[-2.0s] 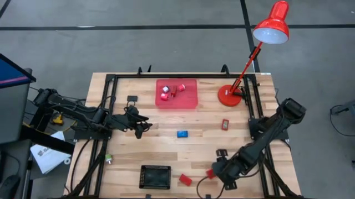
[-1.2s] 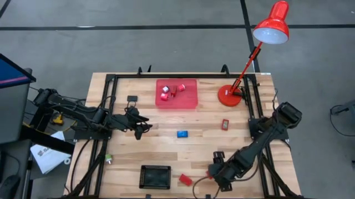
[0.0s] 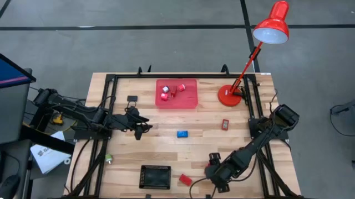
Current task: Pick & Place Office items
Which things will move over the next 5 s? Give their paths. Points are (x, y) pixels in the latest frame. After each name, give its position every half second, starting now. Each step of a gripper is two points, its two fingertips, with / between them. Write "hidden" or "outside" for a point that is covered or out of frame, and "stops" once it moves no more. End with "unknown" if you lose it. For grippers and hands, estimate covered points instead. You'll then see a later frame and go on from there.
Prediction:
red rectangular block: (211, 169) hidden (210, 170) (210, 171) (210, 173) (210, 174) (210, 174) (210, 174) (209, 176) (209, 180) (209, 181)
robot's right gripper: (212, 182)/(210, 170) (212, 178)/(206, 167) (215, 175)/(206, 166) (209, 174)/(202, 164) (212, 184)/(204, 173) (213, 182)/(203, 176) (211, 176)/(201, 172) (215, 175)/(204, 171) (215, 173)/(205, 170) (216, 177)/(206, 171) (221, 185)/(212, 178)

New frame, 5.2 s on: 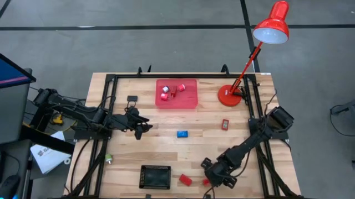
red rectangular block: (209, 181) (206, 180) (205, 185) (205, 186) (205, 186) (203, 182) (201, 178) (197, 159) (185, 83) hidden hidden
robot's left gripper: (149, 121)/(152, 126) (150, 122)/(152, 127) (150, 122)/(152, 127) (150, 123)/(152, 128) (150, 123)/(152, 128) (150, 122)/(152, 127) (150, 122)/(153, 127) (150, 121)/(153, 127) (150, 119)/(153, 124) (151, 112)/(155, 116) (152, 112)/(155, 116)
robot's right gripper: (218, 183)/(209, 176) (214, 184)/(205, 176) (211, 193)/(204, 183) (202, 191)/(199, 179) (202, 190)/(203, 178) (202, 197)/(202, 185) (202, 190)/(202, 182) (192, 148)/(193, 144) (182, 86)/(184, 84) (181, 89)/(184, 87) (185, 87)/(188, 85)

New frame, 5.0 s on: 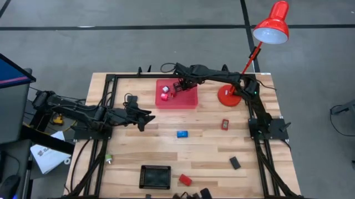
red rectangular block: hidden (188, 87) (187, 89) (187, 92) (187, 93) (192, 106) (192, 109) (192, 108) (192, 108) (193, 107) (194, 102)
pink plastic tray: (176, 93) (176, 93) (176, 93) (176, 93) (176, 93) (180, 104) (181, 106) (181, 106) (181, 106) (182, 105) (183, 100)
robot's right gripper: (185, 87)/(188, 85) (187, 85)/(191, 84) (187, 86)/(190, 85) (183, 87)/(189, 85) (189, 99)/(194, 94) (194, 121)/(198, 115) (200, 115)/(206, 111) (188, 103)/(191, 102) (183, 99)/(184, 99) (185, 93)/(185, 93) (187, 88)/(187, 88)

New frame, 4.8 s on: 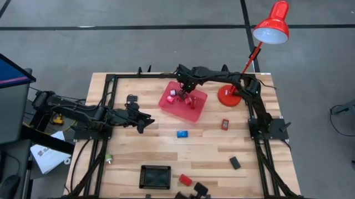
red rectangular block: (194, 103) (195, 100) (195, 99) (195, 99) (192, 97) (189, 96) (189, 96) (189, 96) hidden (190, 85) (190, 85)
pink plastic tray: (183, 102) (184, 98) (184, 98) (184, 98) (181, 96) (178, 94) (178, 94) (178, 93) (179, 89) stops
robot's right gripper: (186, 89)/(186, 89) (186, 86)/(186, 86) (189, 93)/(189, 93) (204, 114)/(204, 114) (202, 107)/(202, 107) (202, 103)/(202, 103) (191, 121)/(191, 121) (187, 118)/(187, 118) (188, 103)/(188, 103) (187, 101)/(187, 101) (179, 109)/(179, 109)

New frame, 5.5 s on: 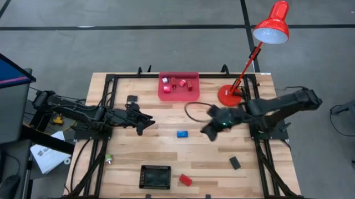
black rectangular block: (235, 163) hidden hidden hidden hidden hidden hidden (229, 160) (210, 160) (179, 159) hidden
robot's left gripper: (153, 117)/(155, 121) (153, 119)/(155, 123) (154, 120)/(155, 125) (154, 120)/(155, 125) (155, 121)/(156, 125) (157, 116)/(157, 118) (157, 115)/(157, 117) (157, 114)/(157, 117) (157, 115)/(157, 118) (156, 119)/(157, 121) (151, 111)/(155, 114)
robot's right gripper: (201, 132)/(202, 130) (231, 151)/(241, 149) (226, 163)/(237, 160) (236, 168)/(248, 164) (237, 170)/(247, 164) (234, 166)/(242, 160) (235, 165)/(241, 160) (234, 166)/(239, 162) (214, 166)/(217, 161) (184, 167)/(186, 162) (172, 177)/(173, 172)

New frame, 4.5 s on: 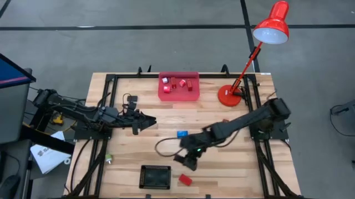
black rectangular block: (179, 159) hidden hidden hidden hidden hidden (212, 158) stops
robot's left gripper: (156, 119)/(157, 121) (151, 111)/(155, 114) (150, 105)/(154, 108) (150, 105)/(154, 108) (151, 107)/(154, 109) (151, 111)/(154, 114) (145, 135)/(146, 141) (109, 153)/(109, 160) (105, 157)/(107, 164) (110, 158)/(114, 163) (107, 161)/(114, 163)
robot's right gripper: (184, 167)/(186, 162) (172, 177)/(173, 172) (163, 182)/(163, 177) (169, 178)/(170, 172) (200, 164)/(201, 158) (216, 159)/(221, 152) (215, 150)/(222, 146) (213, 143)/(221, 141) (213, 142)/(220, 140) (213, 145)/(220, 142) (213, 146)/(220, 143)

